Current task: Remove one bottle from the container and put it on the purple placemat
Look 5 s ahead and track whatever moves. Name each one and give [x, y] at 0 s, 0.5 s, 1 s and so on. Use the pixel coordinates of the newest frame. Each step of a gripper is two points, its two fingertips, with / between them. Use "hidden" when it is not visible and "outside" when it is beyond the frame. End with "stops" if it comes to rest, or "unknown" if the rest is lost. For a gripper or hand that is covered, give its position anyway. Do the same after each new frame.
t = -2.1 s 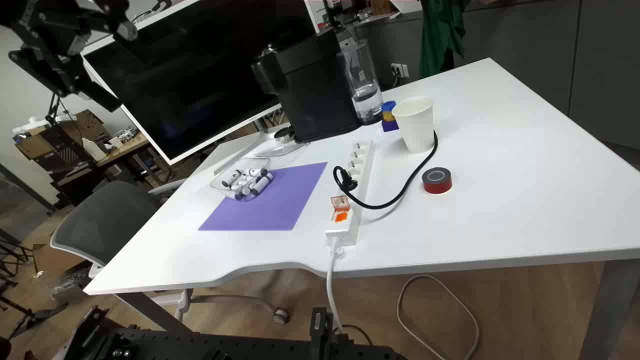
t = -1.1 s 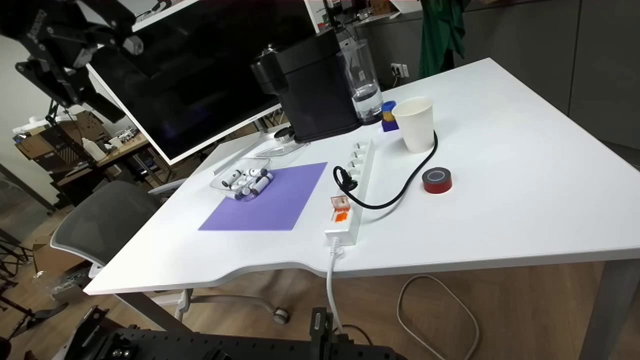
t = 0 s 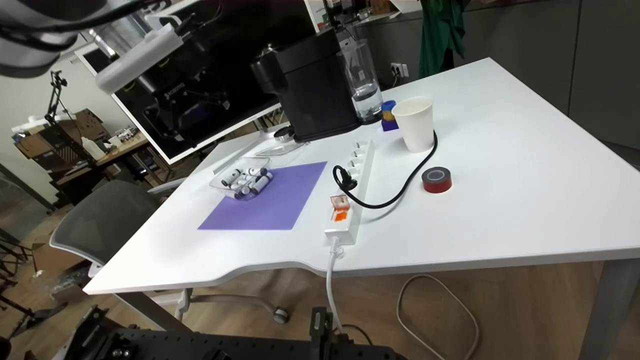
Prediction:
gripper: [233, 120]/[199, 145] [246, 122]/[214, 144] [244, 129]/[218, 152] [246, 145]/[225, 167] [251, 156]/[231, 176] [255, 164]/[235, 182] [258, 168]/[239, 186] [264, 174]/[243, 192] [262, 180]/[250, 191] [257, 189]/[255, 191] [255, 179]/[254, 180]

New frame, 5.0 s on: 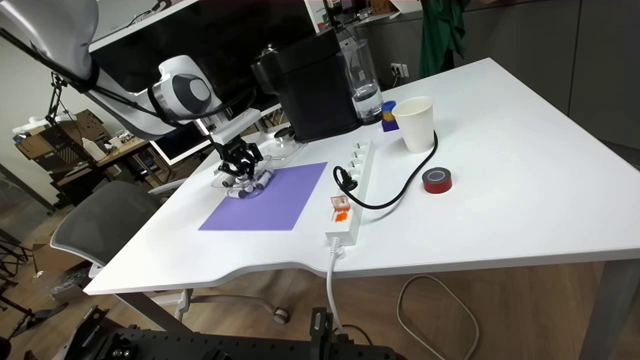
small white bottle with dark band: [252, 175] [251, 175] [251, 175] [251, 175] [251, 175] [252, 175] [252, 175] [250, 164] [255, 152] [270, 163] [282, 187]
gripper: [255, 179]/[254, 180] [247, 149]/[246, 149] [248, 149]/[239, 156] [249, 160]/[228, 176] [258, 167]/[233, 182] [265, 172]/[240, 185] [263, 175]/[248, 182] [257, 167]/[249, 170] [257, 141]/[249, 145] [280, 157]/[272, 160] [291, 179]/[278, 182]

